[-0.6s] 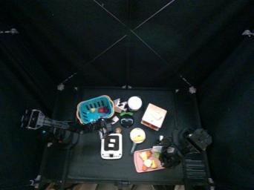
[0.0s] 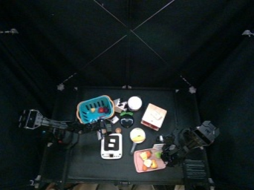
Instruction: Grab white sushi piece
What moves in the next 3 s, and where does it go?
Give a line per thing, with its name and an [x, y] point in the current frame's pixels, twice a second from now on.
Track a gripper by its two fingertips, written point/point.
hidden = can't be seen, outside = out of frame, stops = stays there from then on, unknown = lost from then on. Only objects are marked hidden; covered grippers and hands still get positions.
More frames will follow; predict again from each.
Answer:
robot's left gripper: [113, 123]/[114, 132] [111, 132]/[110, 141] [111, 134]/[110, 143] [111, 135]/[110, 144] [112, 135]/[111, 144] [113, 136]/[112, 145] [113, 136]/[113, 143]
robot's right gripper: [157, 136]/[164, 137] [147, 136]/[154, 134] [137, 138]/[141, 133] [136, 136]/[141, 131] stops

